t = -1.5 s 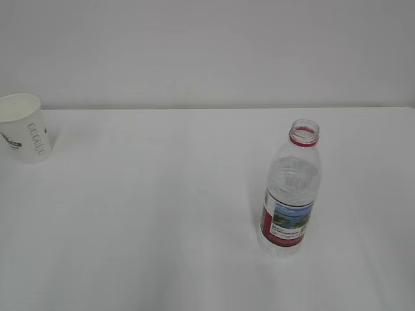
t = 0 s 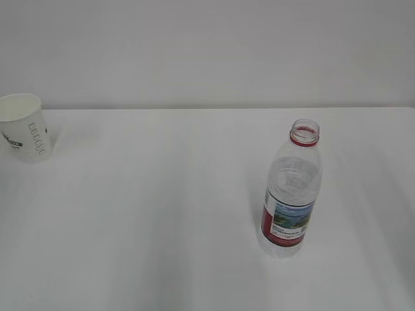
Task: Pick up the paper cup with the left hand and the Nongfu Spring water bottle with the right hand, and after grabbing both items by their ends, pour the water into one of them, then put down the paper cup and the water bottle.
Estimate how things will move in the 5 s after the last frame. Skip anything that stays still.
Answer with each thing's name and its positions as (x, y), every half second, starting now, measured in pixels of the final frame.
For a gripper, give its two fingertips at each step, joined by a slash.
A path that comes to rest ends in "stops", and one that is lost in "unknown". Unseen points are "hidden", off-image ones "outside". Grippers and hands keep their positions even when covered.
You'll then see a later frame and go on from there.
robot's left gripper: outside outside outside outside outside outside/(7, 136) (2, 155)/(30, 158) (21, 162)/(47, 167) (25, 187)/(51, 191) (44, 212)/(67, 219) (54, 215)/(75, 224)
robot's right gripper: outside outside outside (406, 58)/outside (405, 90)/outside (396, 133)/outside (388, 173)/outside (363, 205)/(398, 199) (352, 234)/(385, 222) (345, 241)/(377, 223) (331, 260)/(358, 231)

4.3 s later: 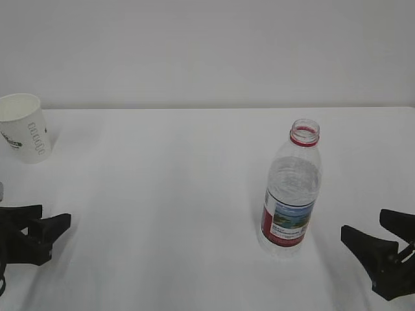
clear water bottle with red label: (290, 190) (290, 190) (290, 190) (290, 190) (290, 190) (290, 190) (291, 190) (291, 187) (292, 184) (292, 181) (292, 180)
robot's left gripper: (42, 212)/(65, 218) (50, 214)/(72, 222) (55, 215)/(76, 225) stops
robot's right gripper: (346, 241)/(377, 224) (342, 245)/(372, 225) (322, 245)/(347, 216) (308, 231)/(335, 202) (294, 247)/(316, 217) (286, 240)/(305, 209) (281, 229)/(298, 197) (276, 228)/(293, 197) (273, 221)/(288, 191) (271, 217)/(286, 187) (270, 216)/(285, 188)

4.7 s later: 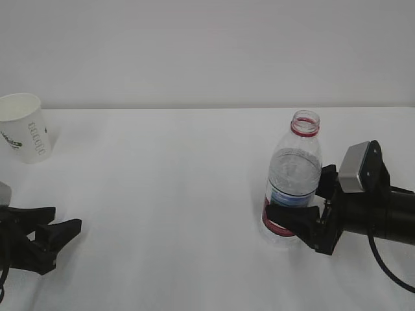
clear water bottle with red label: (292, 181) (292, 180) (292, 179) (295, 173) (303, 164) (323, 156) (354, 151) (371, 157) (386, 161) (392, 166) (394, 164)
robot's left gripper: (55, 215)/(76, 224) (55, 215)/(76, 224) (55, 215)/(76, 224) (55, 215)/(76, 224) (55, 215)/(76, 224) (55, 215)/(76, 224) (55, 215)/(76, 224) (54, 214)/(75, 224) (48, 212)/(70, 220) (35, 209)/(59, 214) (24, 190)/(49, 192)
robot's right gripper: (271, 217)/(285, 187) (271, 216)/(284, 188) (272, 213)/(283, 190) (273, 209)/(284, 187) (279, 192)/(295, 175) (292, 181)/(312, 169) (325, 173)/(350, 165) (340, 180)/(368, 173) (352, 184)/(382, 177) (358, 190)/(388, 184) (359, 187)/(389, 182)

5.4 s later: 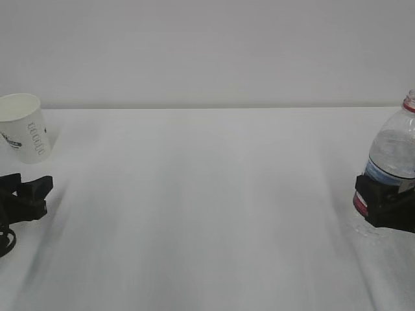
white paper cup: (24, 128) (24, 128) (24, 128) (24, 128) (24, 128) (25, 126) (29, 121) (30, 119) (30, 116) stops
robot's left gripper: (20, 180)/(46, 181) (10, 169)/(45, 169) (16, 172)/(54, 172) (17, 166)/(55, 165) (11, 151)/(50, 147) (12, 146)/(50, 141) (17, 145)/(53, 139) (16, 133)/(52, 127) (13, 132)/(49, 126) (17, 123)/(52, 117) (19, 120)/(52, 115)

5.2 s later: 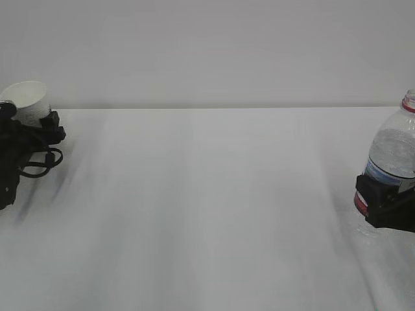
white paper cup: (30, 113) (39, 110) (56, 83) (82, 79) (103, 86) (127, 95) (169, 112) (220, 135) (259, 160) (279, 175) (284, 183)
robot's left gripper: (20, 120)/(51, 115) (32, 117)/(59, 114) (48, 87)/(74, 87) (83, 83)/(104, 90) (103, 88)/(120, 100) (128, 97)/(144, 111) (166, 113)/(180, 130) (218, 139)/(231, 160) (251, 158)/(265, 184) (275, 166)/(291, 194) (277, 179)/(292, 206)

